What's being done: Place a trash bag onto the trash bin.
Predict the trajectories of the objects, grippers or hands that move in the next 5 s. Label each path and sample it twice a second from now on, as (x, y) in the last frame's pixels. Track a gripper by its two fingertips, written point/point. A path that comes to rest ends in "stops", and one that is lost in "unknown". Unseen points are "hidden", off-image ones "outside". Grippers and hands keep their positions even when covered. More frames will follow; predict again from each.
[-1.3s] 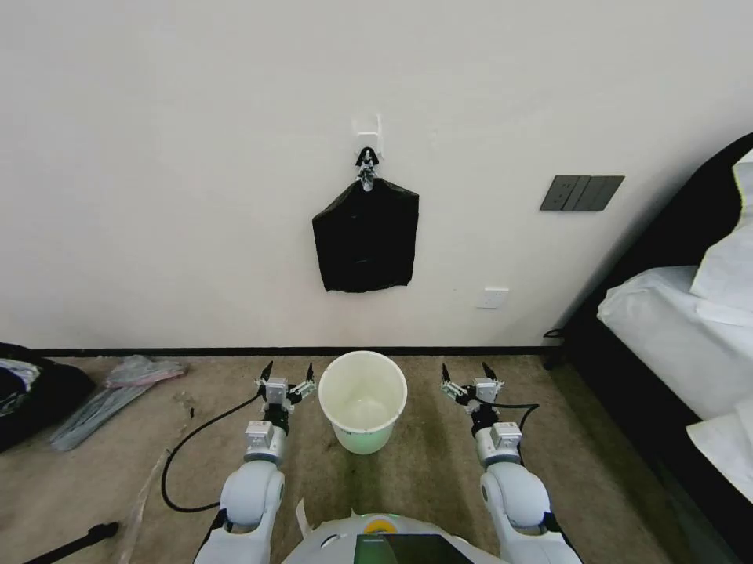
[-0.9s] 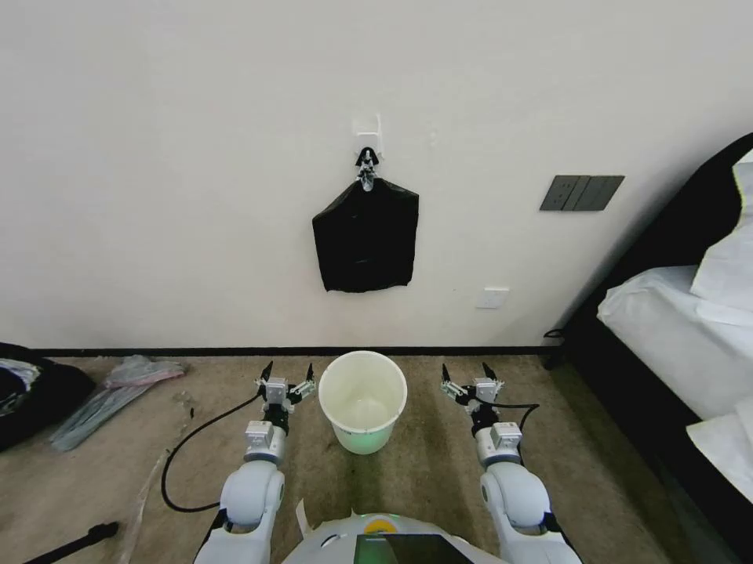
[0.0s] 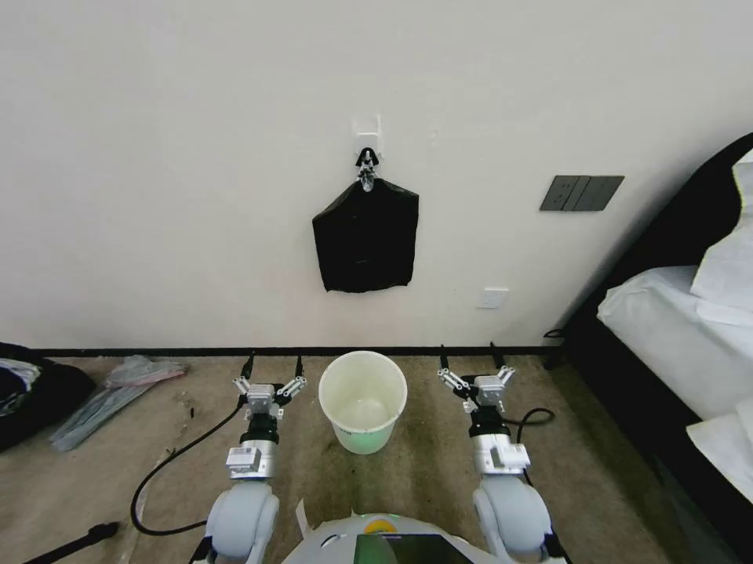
robot's left gripper: (253, 354)/(299, 354) (247, 353)/(294, 353) (248, 355)/(294, 355) (243, 358)/(290, 358) (240, 356)/(288, 357) (236, 356)/(285, 357) (233, 353)/(283, 354) stops
robot's right gripper: (492, 342)/(444, 344) (488, 342)/(440, 344) (438, 310)/(408, 304) (397, 238)/(382, 217) (374, 206)/(362, 179) (371, 193)/(359, 166) (369, 185)/(357, 159) (366, 178)/(360, 164) (369, 172)/(368, 171) (373, 194)/(367, 179) (376, 194)/(365, 165)

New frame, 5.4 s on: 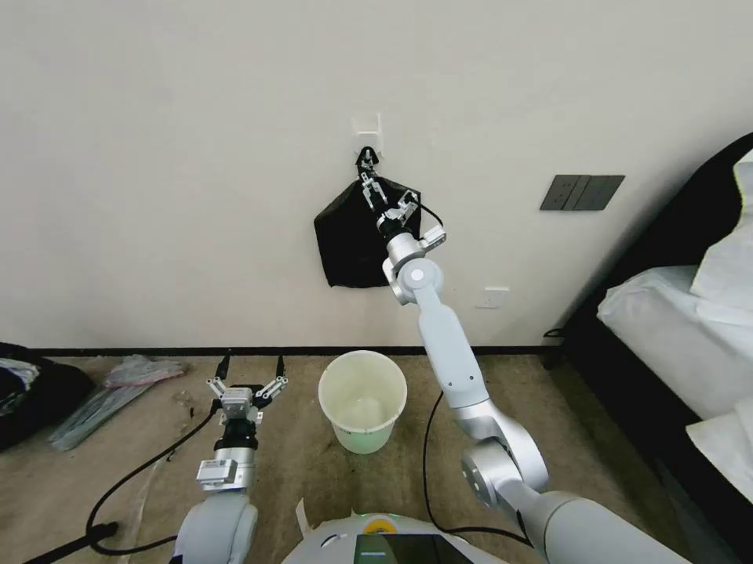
robot's right gripper: (372, 190)/(360, 162) (371, 182)/(359, 152) (367, 181)/(353, 152) (365, 174)/(359, 160) (365, 166)/(363, 164) (366, 175)/(360, 162) (365, 169)/(365, 169) (357, 188)/(357, 188) (362, 225)/(362, 225) (366, 257)/(366, 257) (370, 287)/(370, 287)

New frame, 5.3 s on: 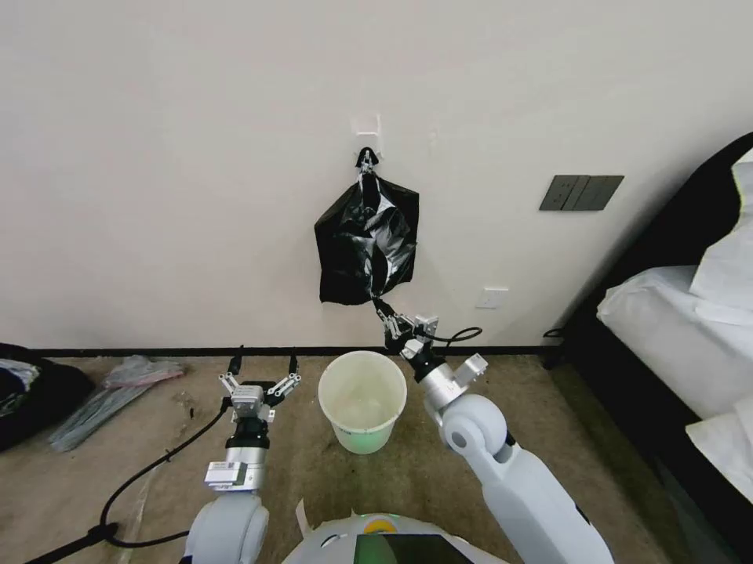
robot's left gripper: (243, 347)/(294, 348) (245, 346)/(296, 348) (248, 347)/(299, 349) (249, 347)/(300, 349) (258, 325)/(310, 332) (296, 262)/(342, 291) (332, 232)/(367, 270) (353, 233)/(383, 269) (367, 243)/(385, 266) (369, 251)/(373, 255) (369, 240)/(369, 240)
robot's right gripper: (375, 298)/(375, 298) (379, 317)/(379, 317) (376, 330)/(376, 330) (376, 335)/(376, 335) (385, 292)/(385, 292) (381, 288)/(380, 288) (385, 285)/(385, 285) (391, 285)/(391, 285) (392, 282)/(392, 282) (395, 280)/(394, 280) (410, 275)/(400, 279)

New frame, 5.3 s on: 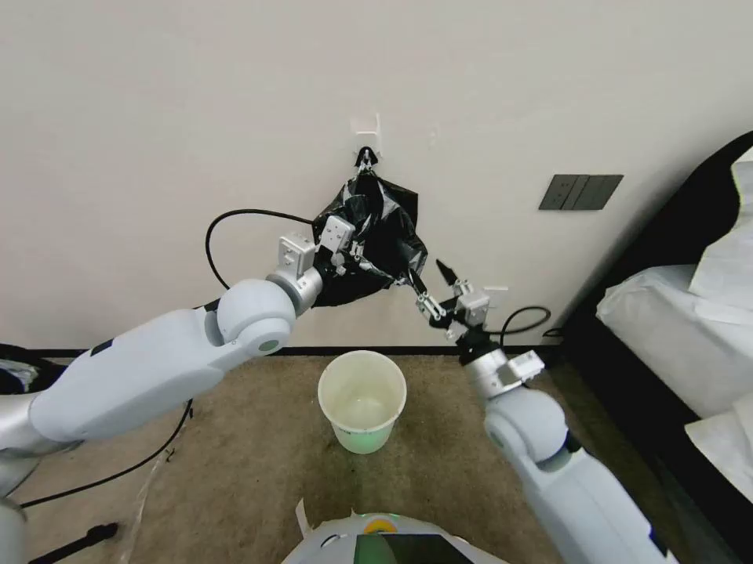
black trash bag: (368, 244) (367, 244) (366, 244) (365, 244) (362, 256) (358, 286) (356, 346) (364, 360) (369, 371) (371, 381) (371, 390)
robot's left gripper: (367, 232)/(368, 232) (365, 241)/(365, 241) (367, 237)/(367, 237) (368, 236)/(368, 236) (355, 250)/(355, 250) (344, 274)/(344, 275) (349, 284)/(350, 284) (365, 290)/(365, 290) (346, 348)/(346, 348) (338, 382)/(338, 382) (329, 406)/(329, 406)
robot's right gripper: (436, 266)/(413, 274) (419, 237)/(379, 263) (414, 236)/(393, 251) (401, 254)/(401, 254) (406, 255)/(405, 256) (403, 278)/(403, 278) (406, 310)/(406, 311) (425, 299)/(425, 299) (406, 343)/(406, 343) (412, 376)/(412, 376) (414, 399)/(413, 399)

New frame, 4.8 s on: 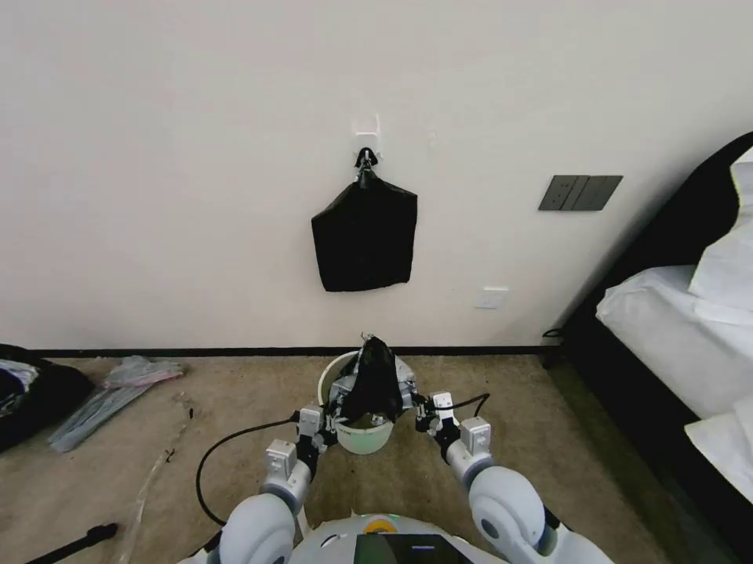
black trash bag: (372, 384) (369, 398) (366, 402) (362, 406) (361, 410) stops
robot's left gripper: (336, 401)/(336, 401) (324, 416)/(324, 416) (317, 420)/(317, 421) (313, 413)/(313, 413) (307, 416)/(315, 417) (280, 415)/(311, 417) (267, 402)/(307, 409) (237, 388)/(283, 386) stops
robot's right gripper: (413, 393)/(413, 393) (414, 410)/(414, 410) (410, 417)/(409, 417) (408, 417)/(408, 417) (415, 423)/(405, 424) (431, 429)/(400, 436) (436, 404)/(401, 420) (434, 340)/(403, 355) (404, 331)/(380, 345) (391, 349)/(371, 367) (381, 357)/(372, 365)

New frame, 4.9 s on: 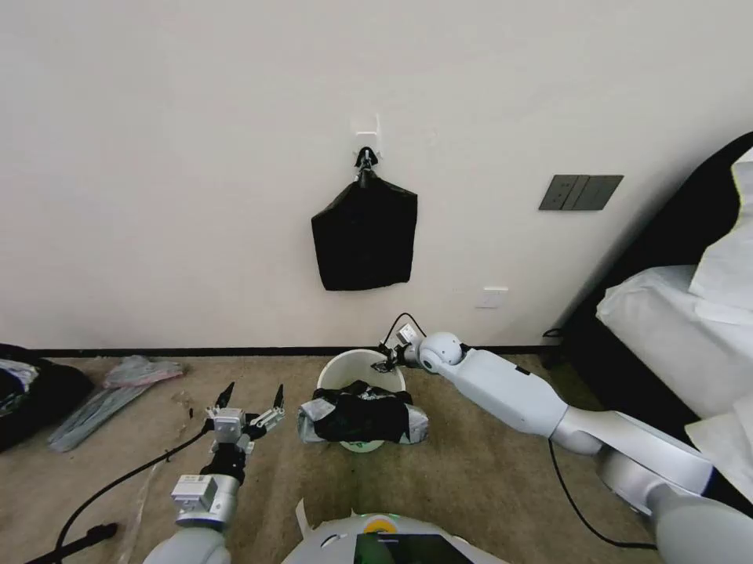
black trash bag: (362, 416) (357, 414) (352, 402) (361, 401) (365, 391) (367, 411) stops
pale green trash bin: (361, 399) (360, 397) (366, 385) (381, 389) (387, 387) (386, 407) stops
robot's left gripper: (234, 383)/(282, 385) (235, 383)/(282, 383) (236, 382)/(283, 381) (238, 380)/(284, 378) (231, 375)/(278, 373) (233, 376)/(279, 374) (235, 378)/(281, 375) (241, 383)/(286, 380) (248, 386)/(292, 384) (261, 385)/(303, 383) (301, 392)/(339, 391)
robot's right gripper: (383, 355)/(371, 366) (379, 360)/(377, 362) (391, 355)/(390, 355) (417, 370)/(416, 370) (424, 382)/(423, 381) (426, 405)/(425, 404) (435, 402)/(425, 398) (449, 349)/(415, 346) (384, 380)/(353, 390) (376, 390)/(364, 393) (381, 388)/(381, 388)

